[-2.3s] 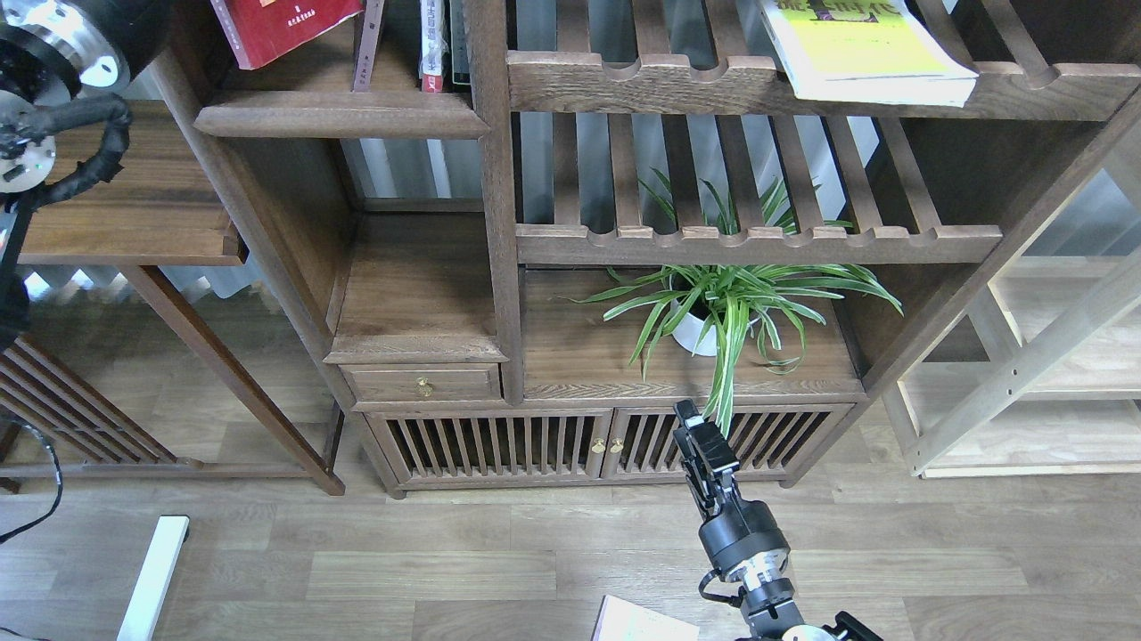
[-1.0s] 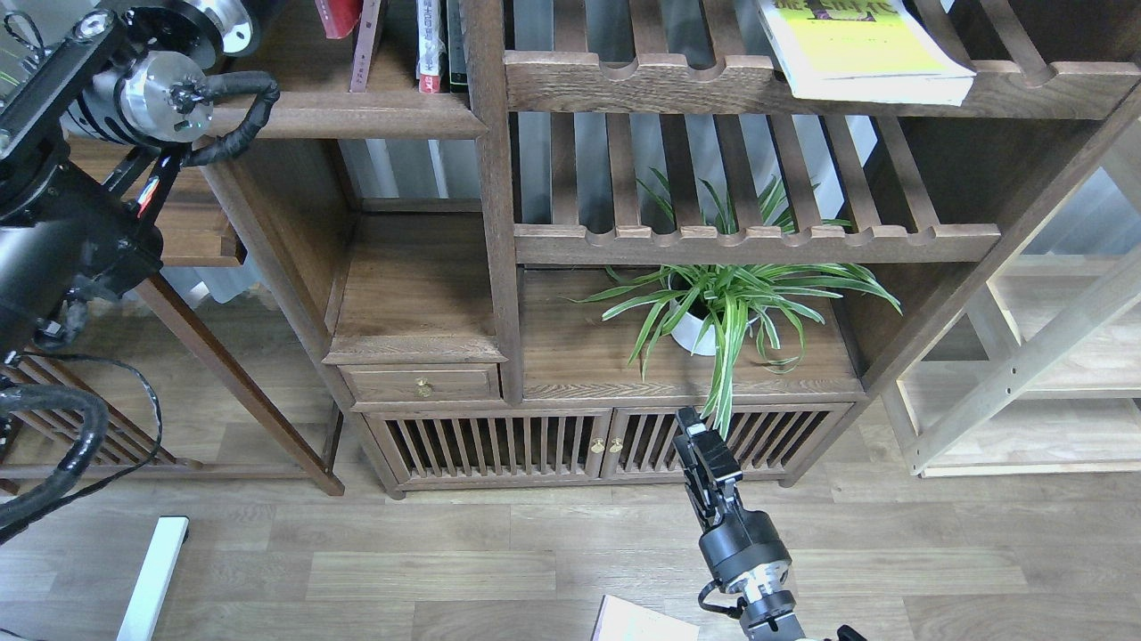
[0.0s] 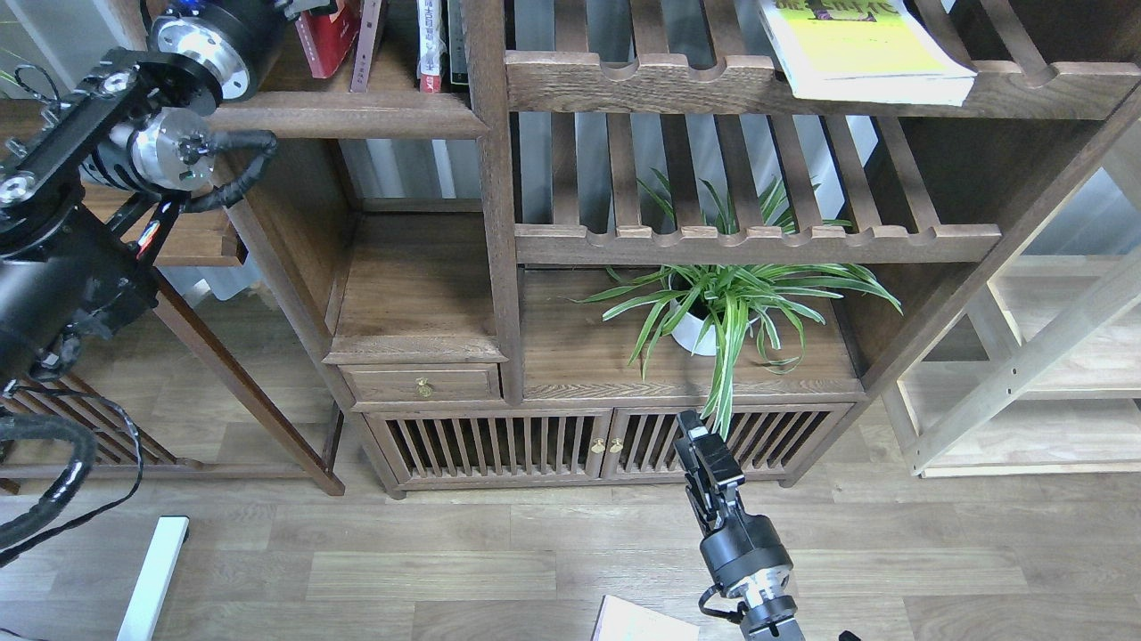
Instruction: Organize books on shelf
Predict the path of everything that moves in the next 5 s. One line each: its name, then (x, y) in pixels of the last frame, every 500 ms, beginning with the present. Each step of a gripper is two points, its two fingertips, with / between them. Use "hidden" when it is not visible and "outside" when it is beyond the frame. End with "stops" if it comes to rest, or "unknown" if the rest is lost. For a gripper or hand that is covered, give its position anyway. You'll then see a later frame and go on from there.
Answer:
robot's left gripper: outside outside outside outside outside outside outside (184, 150)/(275, 230) (221, 269)/(308, 310) (258, 287)/(339, 320) (258, 306)/(334, 340)
robot's right gripper: (708, 422)/(661, 437) (708, 425)/(662, 440) (706, 430)/(658, 446) (705, 435)/(656, 451) (705, 439)/(656, 455) (697, 442)/(648, 460) (700, 434)/(642, 456) (684, 387)/(623, 411) (745, 300)/(679, 316) (756, 275)/(687, 289) (781, 219)/(709, 238)

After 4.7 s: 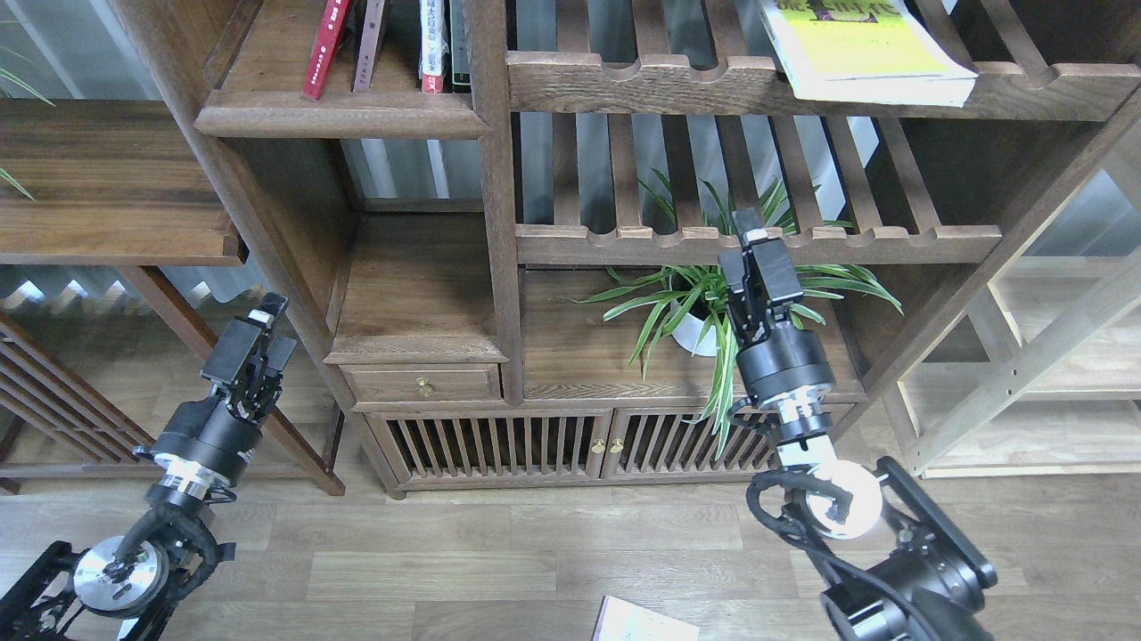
yellow-green book with white border: (861, 39) (861, 39) (861, 39) (861, 39) (861, 39) (861, 39) (862, 39) (865, 36) (865, 33) (868, 22) (876, 16)
robot's left gripper: (259, 300)/(337, 333) (251, 306)/(327, 341) (267, 307)/(341, 344) (275, 309)/(347, 347) (276, 305)/(348, 344) (283, 307)/(355, 347) stops
robot's right gripper: (768, 228)/(696, 245) (800, 183)/(726, 201) (870, 134)/(788, 151) (882, 67)/(795, 87) (887, 79)/(806, 95) (913, 75)/(830, 90) (881, 74)/(818, 85) (884, 63)/(821, 74) (877, 59)/(827, 67) (876, 46)/(825, 54) (848, 48)/(843, 49)

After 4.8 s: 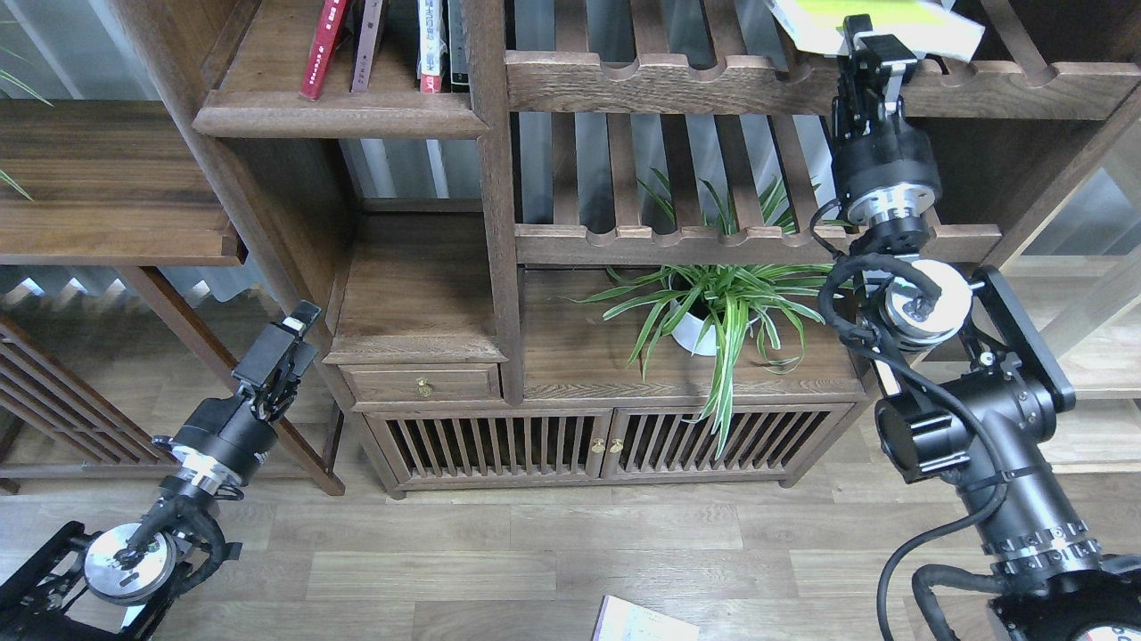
yellow-green book with white border: (872, 14) (882, 18) (897, 73) (852, 157) (810, 249) (774, 336) (683, 383) (598, 427) (548, 461) (539, 475) (532, 474)
robot's left gripper: (289, 306)/(360, 347) (280, 304)/(353, 343) (291, 272)/(363, 313) (374, 279)/(439, 325) (393, 295)/(455, 343) (416, 316)/(476, 367) (458, 372)/(517, 420) (447, 404)/(503, 451) (441, 421)/(488, 466) (460, 433)/(499, 475) (471, 447)/(495, 475)
robot's right gripper: (853, 41)/(840, 43) (855, 51)/(850, 51) (878, 147)/(874, 148) (768, 295)/(766, 296) (749, 328)/(748, 328) (733, 384)/(732, 384) (640, 440)/(639, 440) (574, 480)/(573, 480) (528, 528)/(527, 529) (518, 541)/(517, 542) (507, 551)/(507, 552)

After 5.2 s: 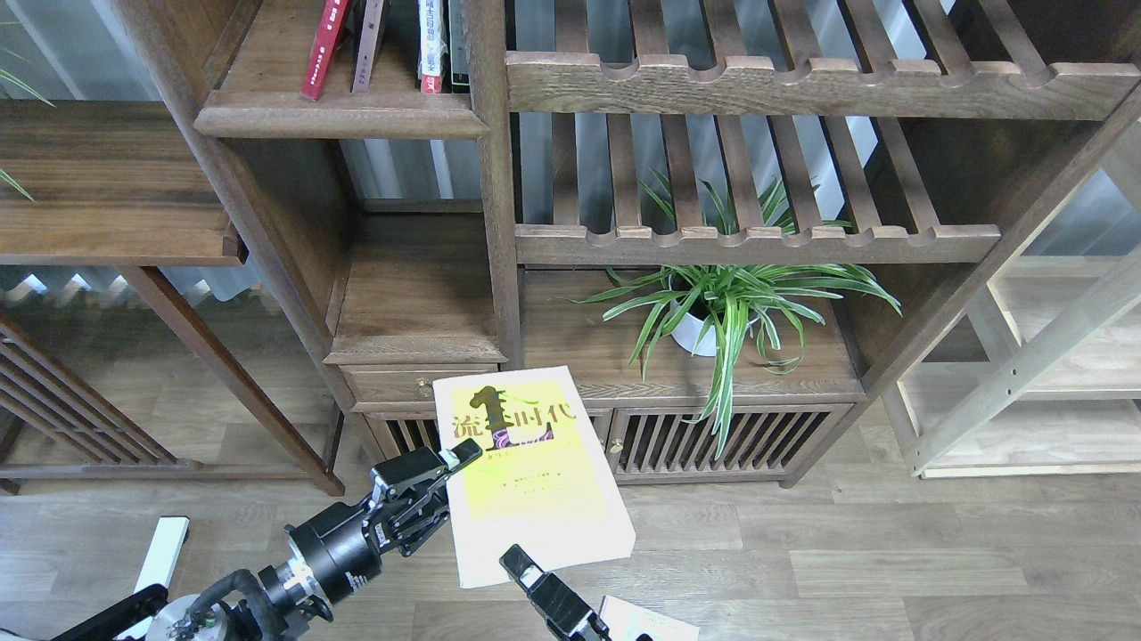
yellow-green book with white border: (530, 474) (528, 465) (530, 468) (531, 472) (479, 431) (412, 383) (340, 345) (222, 261) (136, 194) (151, 109) (175, 39)
robot's left gripper: (483, 452)/(498, 471) (489, 456)/(495, 464) (495, 465)/(498, 469) (505, 473)/(506, 475) (468, 439)/(469, 440) (383, 380)/(383, 380) (332, 358)/(332, 358) (228, 286)/(228, 286) (130, 226)/(130, 226) (140, 141)/(140, 141) (148, 48)/(148, 48)
robot's right gripper: (506, 555)/(504, 556) (504, 558)/(503, 558) (504, 559)/(503, 559) (504, 560)/(503, 561) (563, 529)/(527, 563) (716, 479)/(662, 511) (717, 464)/(664, 497) (717, 459)/(657, 497) (719, 468)/(659, 505) (709, 479)/(650, 518) (708, 488)/(647, 527)

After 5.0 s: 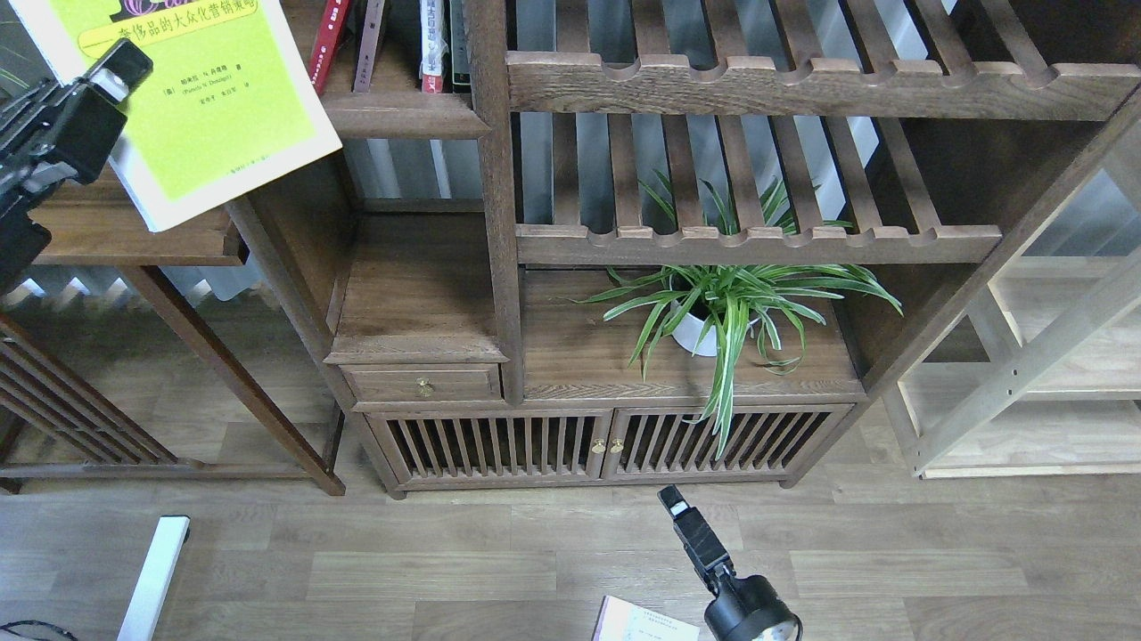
yellow-green book with white border: (175, 39) (171, 34) (214, 18) (239, 16) (269, 12) (290, 4) (261, 9) (234, 14) (247, 13) (263, 15) (293, 12)
robot's left gripper: (148, 49)/(148, 49) (143, 50)/(143, 50) outside outside outside outside outside outside outside outside outside
robot's right gripper: (708, 488)/(647, 527) (708, 489)/(647, 527) (708, 482)/(645, 520) (702, 484)/(640, 523) (701, 501)/(639, 540) (718, 506)/(655, 542) (717, 492)/(655, 529) (723, 499)/(661, 536) (730, 513)/(667, 549) (744, 534)/(681, 569) (771, 554)/(707, 586)

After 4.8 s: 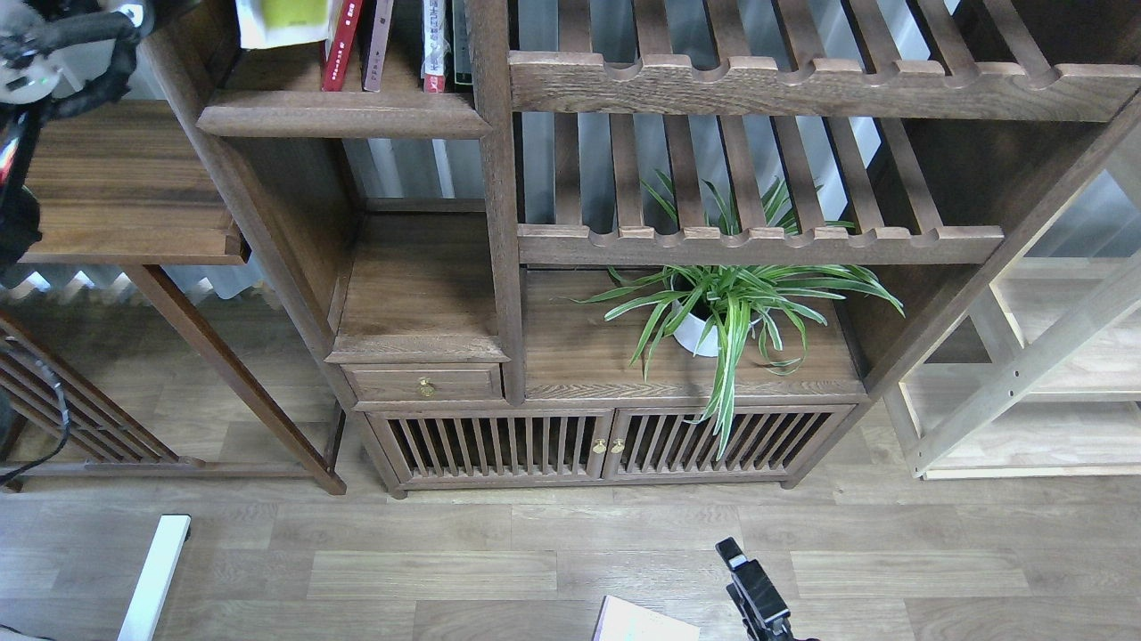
yellow-green book with white border: (285, 11) (310, 14) (312, 12) (299, 23) (285, 33) (278, 39) stops
robot's left gripper: outside outside outside outside outside outside outside/(276, 23) (261, 144)/(295, 192) (312, 272)/(358, 322) (347, 279)/(397, 326) unknown
robot's right gripper: (760, 548)/(697, 581) (795, 565)/(729, 595) (794, 575)/(729, 605) (800, 580)/(735, 611) (797, 583)/(732, 615) (798, 548)/(734, 580) (780, 529)/(717, 563) (766, 497)/(702, 531) (728, 379)/(659, 414) (700, 309)/(630, 345) unknown

